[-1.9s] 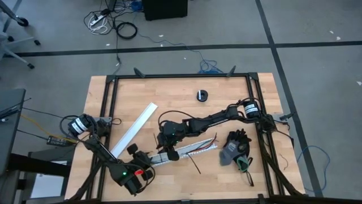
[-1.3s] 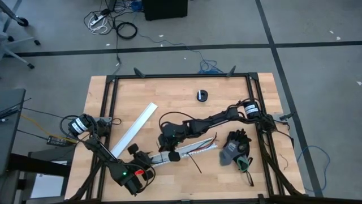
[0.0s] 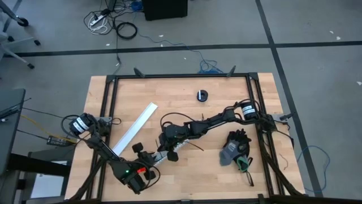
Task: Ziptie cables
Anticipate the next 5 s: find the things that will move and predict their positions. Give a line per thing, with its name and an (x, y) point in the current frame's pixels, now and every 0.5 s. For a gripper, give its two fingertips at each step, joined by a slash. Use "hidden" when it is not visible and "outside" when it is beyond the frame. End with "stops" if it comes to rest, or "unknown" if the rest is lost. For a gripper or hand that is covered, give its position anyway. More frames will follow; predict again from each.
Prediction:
black zip tie: (159, 150) (159, 150) (159, 149) (159, 148) (159, 148) (158, 142) (157, 139) stops
robot's left gripper: (155, 153)/(156, 155) (156, 153)/(156, 153) (157, 153)/(157, 153) (157, 154)/(157, 154) (157, 154)/(157, 154) (157, 153)/(158, 154) (157, 152)/(158, 156) (167, 153)/(168, 156) (180, 150)/(181, 153) (183, 146)/(184, 149) (179, 141)/(180, 144)
robot's right gripper: (158, 151)/(158, 151) (157, 151)/(157, 151) (157, 150)/(157, 150) (156, 147)/(156, 147) (158, 149)/(158, 148) (161, 155)/(159, 149) (181, 144)/(179, 135) (206, 147)/(206, 137) (192, 152)/(191, 144) (189, 149)/(188, 146) (186, 142)/(186, 142)

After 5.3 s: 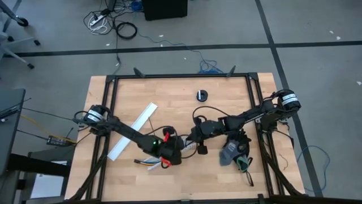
white slotted cable duct: (179, 148) (179, 147) (178, 146) (178, 146) (178, 148) (178, 148) (178, 149) (178, 151) (177, 153) stops
robot's left gripper: (181, 141)/(182, 144) (182, 139)/(183, 142) (183, 140)/(183, 141) (184, 141)/(184, 141) (184, 142)/(184, 142) (183, 142)/(183, 142) (182, 143)/(182, 143) (182, 146)/(182, 146) (182, 148)/(182, 148) (182, 152)/(182, 152) (180, 153)/(180, 153)
robot's right gripper: (186, 140)/(186, 140) (185, 138)/(185, 138) (185, 137)/(185, 137) (185, 135)/(185, 135) (182, 138)/(182, 138) (185, 141)/(185, 140) (186, 145)/(186, 145) (187, 149)/(187, 149) (186, 150)/(186, 150) stops

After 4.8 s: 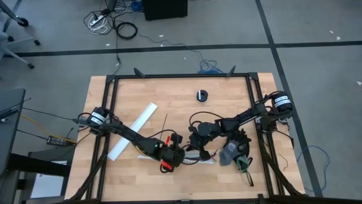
black zip tie: (184, 149) (184, 150) (182, 146) (183, 145) (183, 144) (184, 142) (184, 141) (184, 140) (184, 139) (183, 138) (184, 135)
robot's left gripper: (180, 152)/(180, 152) (181, 153)/(181, 153) (179, 147)/(179, 147) (183, 143)/(183, 143) (183, 142)/(183, 142) (182, 142)/(182, 142) (182, 142)/(182, 142) (183, 142)/(183, 142) (182, 141)/(182, 141) (184, 143)/(184, 143) (185, 144)/(185, 144)
robot's right gripper: (187, 152)/(187, 152) (183, 150)/(183, 150) (183, 143)/(183, 137) (183, 145)/(183, 137) (184, 142)/(184, 139) (183, 142)/(183, 142) (182, 145)/(182, 139) (181, 141)/(181, 141) stops

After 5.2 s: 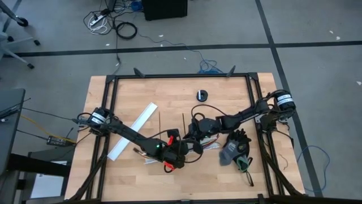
robot's left gripper: (185, 143)/(185, 143) (181, 146)/(181, 146) (186, 145)/(186, 149) (182, 136)/(183, 141) (161, 136)/(163, 140) (149, 136)/(152, 140) (148, 137)/(151, 141) (140, 131)/(143, 135) (132, 125)/(135, 128) (136, 126)/(138, 129) (138, 128)/(141, 130)
robot's right gripper: (183, 142)/(183, 139) (188, 142)/(188, 133) (201, 135)/(200, 126) (206, 139)/(205, 130) (207, 138)/(207, 138) (211, 139)/(211, 139) (215, 138)/(215, 138) (210, 131)/(210, 131) (211, 120)/(211, 119) (213, 124)/(214, 118) (212, 123)/(214, 116)

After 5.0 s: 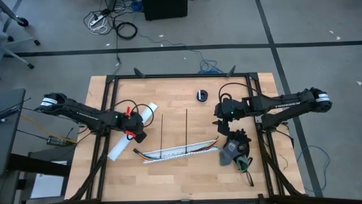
long white duct cover: (133, 131) (135, 130) (143, 125) (161, 105) (154, 126) (164, 131) (168, 132) (172, 132) (174, 129) (187, 117) (205, 107)
robot's left gripper: (138, 128)/(141, 130) (139, 128)/(142, 131) (149, 124)/(149, 125) (164, 108)/(164, 108) (159, 127)/(159, 127) (167, 133)/(167, 133) (170, 133)/(170, 133) (172, 134)/(172, 134) (174, 132)/(174, 132) (168, 124)/(168, 128) (157, 124)/(157, 128)
robot's right gripper: (212, 123)/(214, 116) (212, 122)/(214, 116) (212, 122)/(213, 117) (211, 122)/(209, 117) (204, 117)/(204, 111) (204, 117)/(204, 111) (196, 123)/(196, 117) (195, 127)/(194, 121) (197, 127)/(197, 126) (213, 118)/(213, 118) (231, 107)/(231, 107)

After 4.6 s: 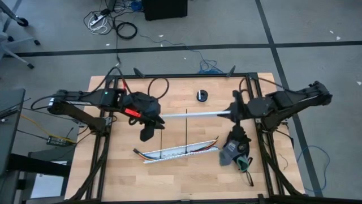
long white duct cover: (191, 114) (209, 105) (203, 113) (206, 109) (211, 108) (210, 108) (207, 109) (205, 110) stops
robot's left gripper: (165, 123)/(165, 127) (158, 124)/(158, 129) (172, 119)/(171, 123) (185, 111)/(188, 119) (191, 103)/(193, 110) (190, 100)/(193, 110) (191, 103)/(193, 113) (189, 100)/(192, 109) stops
robot's right gripper: (218, 115)/(218, 115) (231, 105)/(231, 105) (224, 113)/(224, 113) (230, 110)/(230, 110) (236, 109)/(236, 109) (233, 109)/(233, 109) (232, 109)/(232, 109) stops

